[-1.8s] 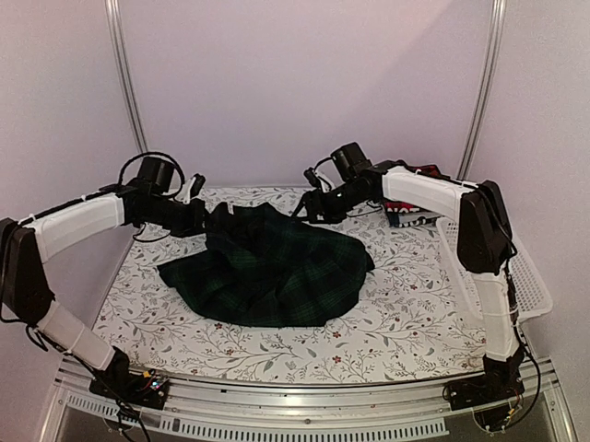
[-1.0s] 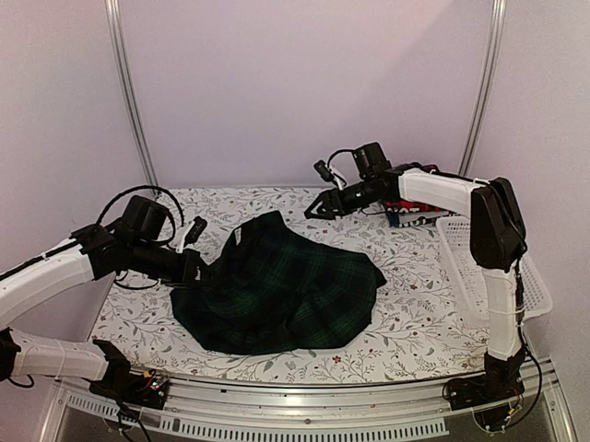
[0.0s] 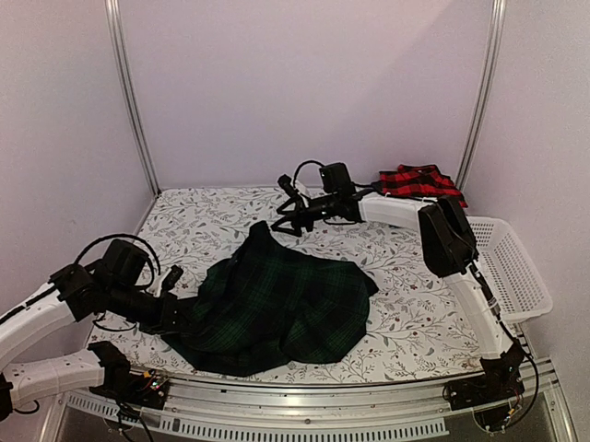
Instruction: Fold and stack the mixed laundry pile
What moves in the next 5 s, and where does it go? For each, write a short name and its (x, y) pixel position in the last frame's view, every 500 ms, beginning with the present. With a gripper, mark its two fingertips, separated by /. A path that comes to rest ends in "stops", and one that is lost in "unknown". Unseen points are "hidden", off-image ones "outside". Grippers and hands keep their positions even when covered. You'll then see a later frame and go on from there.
green plaid pleated skirt: (273, 305) (273, 307) (271, 307) (270, 309) (272, 251) (276, 171) (297, 202) (304, 297) (304, 308) stops
robot's left gripper: (195, 328)/(196, 328) (194, 328)/(194, 327) (193, 326)/(194, 326) (191, 325)/(191, 325) (192, 242)/(193, 242) (181, 138)/(182, 138) (167, 114)/(167, 114) (191, 184)/(215, 169) (204, 276)/(233, 265) (226, 233)/(246, 228) (231, 231)/(246, 231)
robot's right gripper: (272, 230)/(277, 214) (255, 228)/(259, 216) (255, 229)/(261, 218) (256, 237)/(256, 237) (297, 166)/(298, 166) (352, 91)/(352, 91) (387, 51)/(388, 51) (376, 163)/(397, 174) (352, 241)/(370, 244) (355, 252)/(373, 252) (356, 257)/(371, 256)

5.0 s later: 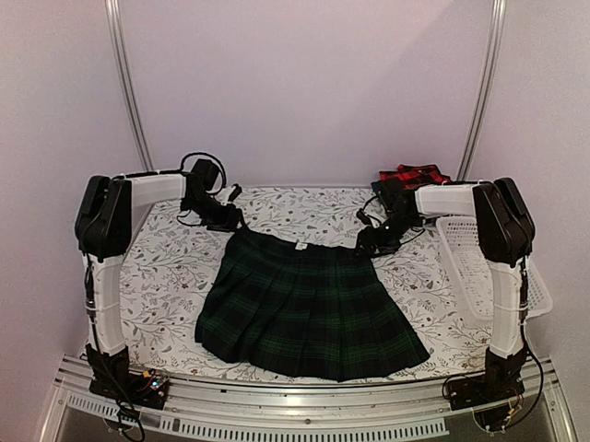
green plaid pleated skirt: (304, 308) (304, 308) (296, 266) (287, 216) (286, 210) (297, 246) (301, 262) (282, 269) (265, 274) (264, 272) (280, 258)
robot's left gripper: (231, 231)/(246, 231) (247, 238)/(248, 238) (230, 176)/(230, 176) (201, 110)/(201, 109) (208, 108)/(208, 108) (216, 185)/(240, 176) (225, 243)/(251, 235) (234, 240)/(261, 236) (244, 215)/(271, 213) (238, 285)/(266, 284) (261, 248)/(287, 246)
robot's right gripper: (356, 257)/(371, 256) (360, 255)/(360, 255) (384, 178)/(384, 178) (385, 118)/(386, 118) (386, 125)/(386, 125) (374, 213)/(392, 220) (351, 243)/(364, 245) (339, 279)/(352, 281) (312, 261)/(324, 265) (308, 287)/(320, 288) (321, 293)/(333, 294)

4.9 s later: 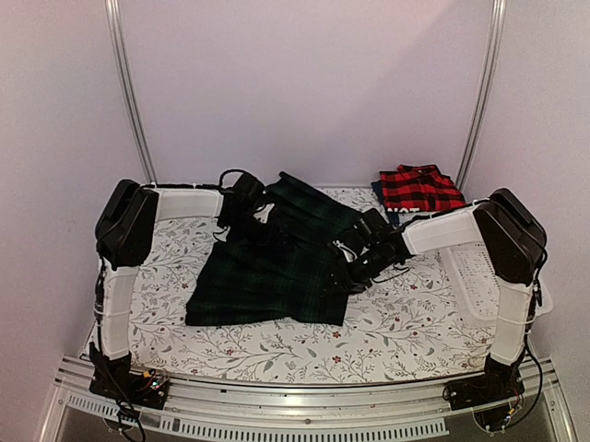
green plaid pleated skirt: (279, 259) (283, 254) (284, 252) (284, 252) (273, 251) (263, 270) (268, 265) (275, 262) (281, 263) (287, 263) (289, 263)
robot's left gripper: (264, 251)/(290, 249) (219, 262)/(244, 244) (200, 307)/(218, 275) (206, 320)/(216, 297) (189, 273)/(189, 273) (161, 240)/(161, 240) (229, 187)/(229, 187) (290, 193)/(290, 193) (295, 206)/(308, 199) (246, 197)/(271, 180) (230, 257)/(259, 243)
robot's right gripper: (320, 294)/(331, 295) (305, 289)/(318, 279) (317, 324)/(327, 308) (321, 316)/(322, 314) (288, 308)/(288, 307) (240, 327)/(240, 327) (293, 287)/(294, 287) (341, 288)/(341, 289) (349, 294)/(349, 295) (354, 288)/(355, 289) (345, 241)/(357, 246)

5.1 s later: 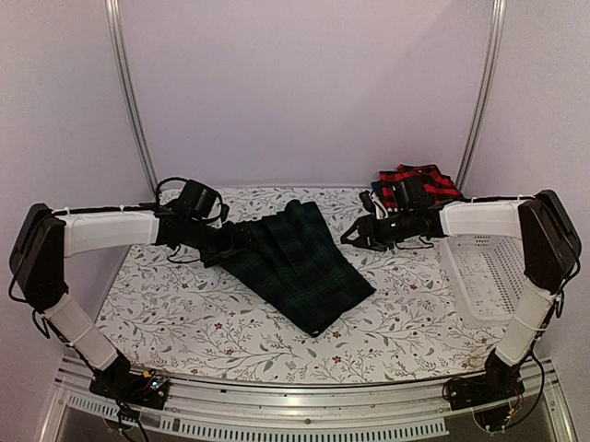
green plaid pleated skirt: (289, 263) (286, 264) (285, 264) (285, 264) (285, 264) (289, 266) (293, 268) stops
robot's left gripper: (230, 260)/(259, 246) (230, 261)/(249, 254) (227, 234)/(256, 229) (276, 282)/(301, 286) (287, 291)/(291, 292) (303, 285)/(303, 285) (317, 298)/(317, 298) (324, 305)/(324, 305) (326, 308)/(327, 308) (314, 293)/(331, 290) (273, 254)/(285, 243)
robot's right gripper: (342, 242)/(353, 245) (336, 280)/(344, 283) (327, 300)/(337, 306) (325, 303)/(335, 314) (314, 308)/(318, 314) (314, 311)/(314, 312) (313, 310)/(316, 314) (333, 293)/(345, 309) (330, 264)/(344, 283) (334, 269)/(335, 270) (335, 269)/(336, 270)

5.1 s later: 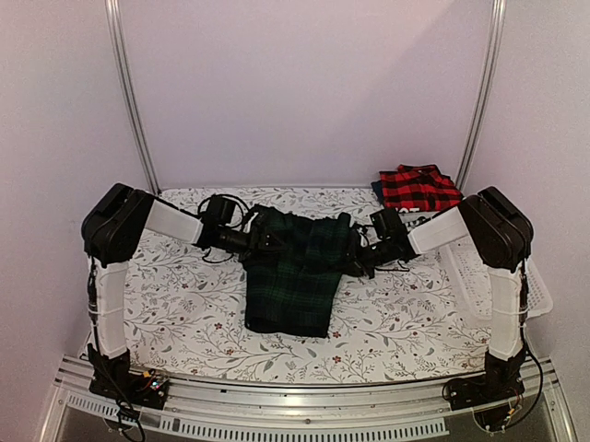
green plaid pleated skirt: (297, 270) (297, 272) (299, 276) (299, 276) (299, 276) (299, 274) (299, 281) (300, 288) (300, 291) (299, 297) (309, 308)
robot's left gripper: (274, 259)/(286, 248) (260, 265)/(276, 255) (248, 283)/(276, 308) (269, 317)/(284, 357) (291, 313)/(299, 350) (306, 321)/(307, 324) (305, 334)/(305, 334) (296, 335)/(300, 369) (295, 327)/(301, 359) (309, 340)/(309, 342) (309, 348)/(309, 349)
robot's right gripper: (335, 269)/(336, 270) (339, 270)/(339, 271) (346, 270)/(357, 277) (340, 229)/(348, 235) (307, 247)/(314, 252) (305, 275)/(312, 279) (305, 252)/(312, 256) (281, 276)/(285, 280) (288, 303)/(292, 304) (293, 311)/(297, 313) (291, 295)/(297, 298)

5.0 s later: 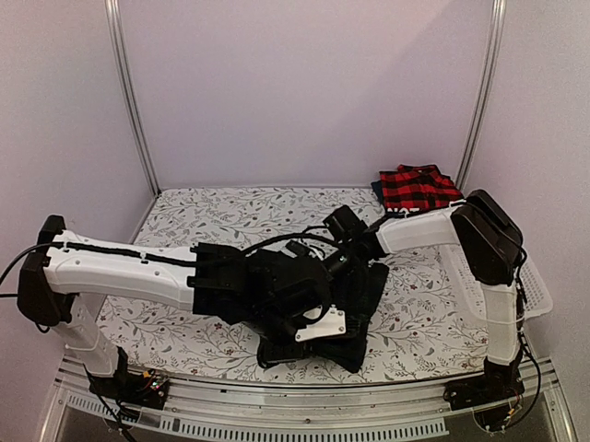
green plaid pleated skirt: (309, 308) (307, 317) (302, 324) (301, 322) (301, 321) (301, 321) (301, 321) (294, 310) (293, 296) (298, 292) (306, 286)
robot's left gripper: (309, 348)/(309, 349) (308, 320)/(308, 321) (303, 313)/(303, 315) (298, 300)/(298, 303) (279, 261)/(289, 279) (260, 233)/(287, 241) (280, 312)/(303, 306) (277, 292)/(301, 278) (247, 224)/(275, 217) (244, 313)/(267, 302) (262, 270)/(275, 263)
robot's right gripper: (291, 295)/(297, 298) (282, 323)/(287, 325) (284, 311)/(291, 313) (305, 228)/(310, 235) (346, 241)/(352, 248) (324, 283)/(329, 284) (313, 299)/(320, 302) (315, 297)/(325, 303) (321, 245)/(333, 252) (316, 267)/(324, 272) (312, 276)/(321, 282)

